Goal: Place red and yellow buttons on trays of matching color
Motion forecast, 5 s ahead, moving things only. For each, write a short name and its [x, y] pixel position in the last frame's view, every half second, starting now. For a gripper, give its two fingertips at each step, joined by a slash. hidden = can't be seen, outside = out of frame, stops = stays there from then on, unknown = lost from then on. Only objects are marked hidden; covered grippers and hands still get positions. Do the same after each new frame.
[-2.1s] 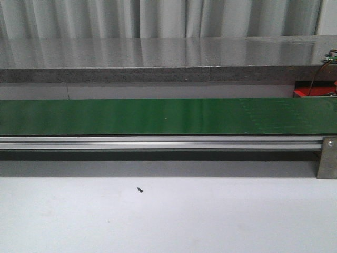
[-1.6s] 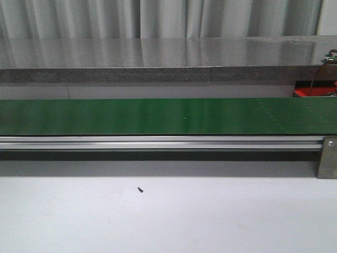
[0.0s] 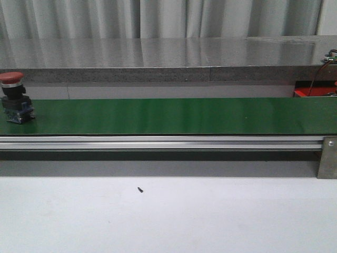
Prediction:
red mushroom push button: [17, 98] [33, 98] [51, 98] [71, 97] [92, 97] [111, 97] [128, 97] [146, 97] [165, 97] [184, 96] [202, 96]

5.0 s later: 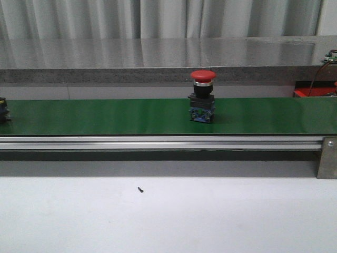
red mushroom push button: [202, 96] [222, 96] [240, 96] [261, 96] [281, 96] [302, 95] [319, 96] hidden hidden hidden hidden
red push button with yellow tab: [2, 106] [10, 100] [26, 100] [45, 99] [64, 99] [84, 99] [103, 99] [122, 98] [141, 98] [160, 98] [179, 98]
robot's right gripper: outside outside outside outside outside [322, 56]/outside [312, 88]/[335, 89] [335, 38]/outside outside outside outside

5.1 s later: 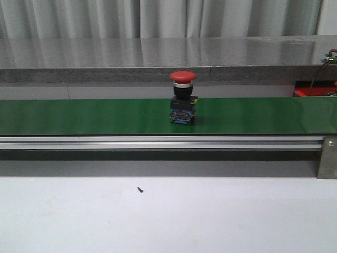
red push button with yellow tab: [183, 98] [202, 98] [221, 98] [242, 97] [264, 97] [286, 97] [308, 102] hidden hidden hidden hidden
robot's right gripper: outside outside outside [334, 43]/outside [288, 70]/[312, 67] [277, 104]/[299, 97] [295, 106]/[309, 102] outside outside outside outside

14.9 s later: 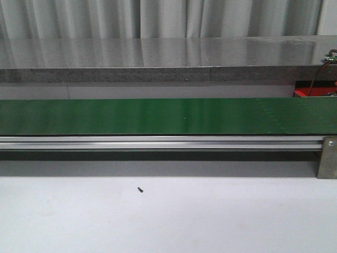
yellow mushroom push button: hidden hidden hidden [2, 100] [14, 99] [29, 98] [47, 98] [68, 98] [88, 97] [107, 97] [125, 97]

